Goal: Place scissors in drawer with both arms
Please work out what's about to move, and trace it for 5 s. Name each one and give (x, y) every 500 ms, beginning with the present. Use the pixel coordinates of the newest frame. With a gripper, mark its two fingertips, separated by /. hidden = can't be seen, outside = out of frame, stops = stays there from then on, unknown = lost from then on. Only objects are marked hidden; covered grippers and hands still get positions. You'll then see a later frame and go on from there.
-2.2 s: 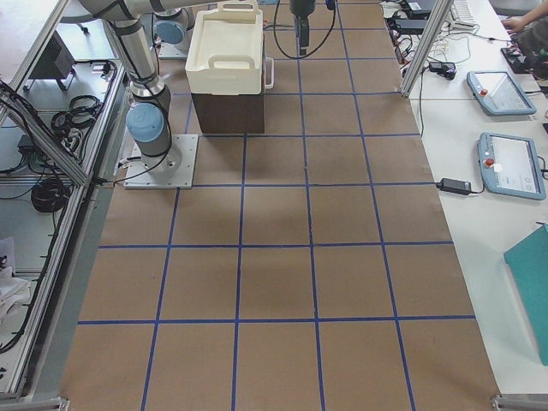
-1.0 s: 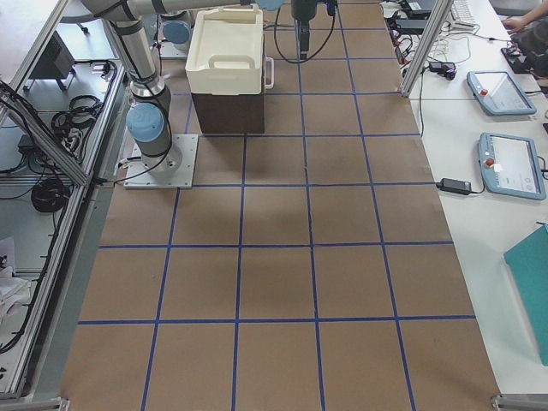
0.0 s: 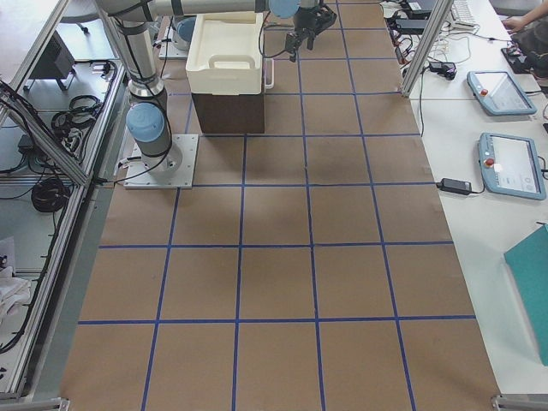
robot's left gripper: (281, 2)/(279, 11) (280, 12)/(279, 20) (278, 20)/(278, 28) (276, 20)/(276, 28) (274, 20)/(274, 25) (274, 21)/(274, 26) (274, 22)/(274, 26) (275, 21)/(275, 24) (281, 11)/(281, 15) outside outside
robot's right gripper: (308, 52)/(292, 61) (306, 61)/(286, 65) (303, 64)/(283, 65) (301, 68)/(281, 68) (297, 72)/(278, 70) (293, 74)/(274, 70) (289, 76)/(270, 71) (288, 78)/(269, 73) (288, 80)/(269, 74) stops

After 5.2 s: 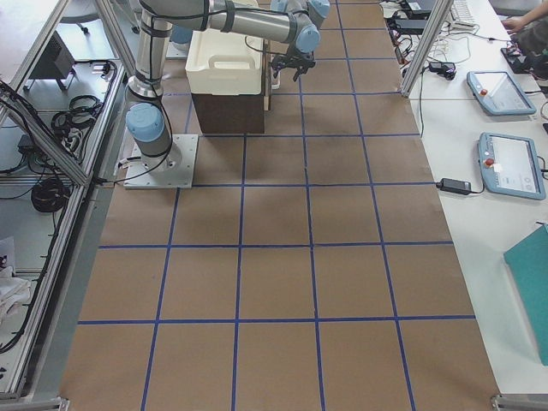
wooden drawer with white handle: (252, 77) (257, 77) (262, 76) (266, 76) (270, 76) (276, 77) (282, 77) (285, 78) stops
robot's right gripper: (292, 81)/(274, 78) (298, 79)/(280, 78) (303, 79)/(285, 79) (309, 78)/(291, 78) (314, 76)/(295, 77) (319, 76)/(301, 78) (324, 75)/(305, 78) (328, 75)/(309, 78) (331, 76)/(313, 79) stops

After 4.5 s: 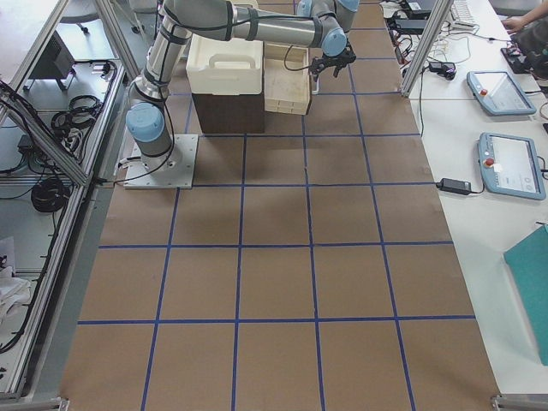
orange-handled scissors: hidden hidden hidden hidden hidden hidden hidden hidden (295, 23) (291, 34) (285, 51)
robot's left gripper: outside outside outside outside outside outside outside outside (296, 11)/(288, 11) (297, 36)/(290, 35) (291, 50)/(283, 49)
robot's right gripper: (334, 77)/(315, 81) (335, 77)/(317, 80) (335, 72)/(317, 77) (338, 57)/(322, 67) (335, 49)/(326, 63) (321, 45)/(321, 61) (311, 43)/(312, 59) (308, 38)/(309, 55) (309, 37)/(309, 55) (308, 39)/(308, 56) (307, 42)/(307, 59)

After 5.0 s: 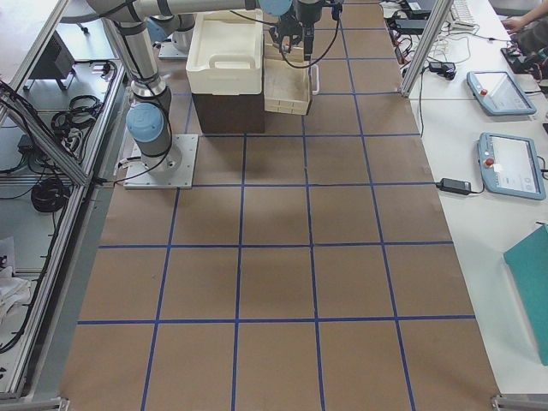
orange-handled scissors: (284, 51) (283, 55) (281, 59) (280, 63) (279, 68) (279, 73) stops
robot's left gripper: (290, 50)/(283, 49) (286, 56)/(279, 55) (287, 60)/(279, 60) (285, 63)/(278, 63) (284, 66)/(277, 65) (287, 66)/(273, 65) (294, 58)/(280, 61) (307, 31)/(297, 41) (303, 13)/(297, 26) outside/(290, 8) outside
robot's right gripper: (307, 42)/(307, 59) (311, 50)/(311, 68) (310, 52)/(311, 71) (309, 53)/(310, 71) (309, 53)/(310, 71) (309, 53)/(309, 71) (309, 53)/(309, 71) (308, 55)/(308, 72) (303, 53)/(303, 69) (302, 51)/(301, 66) (298, 48)/(298, 65)

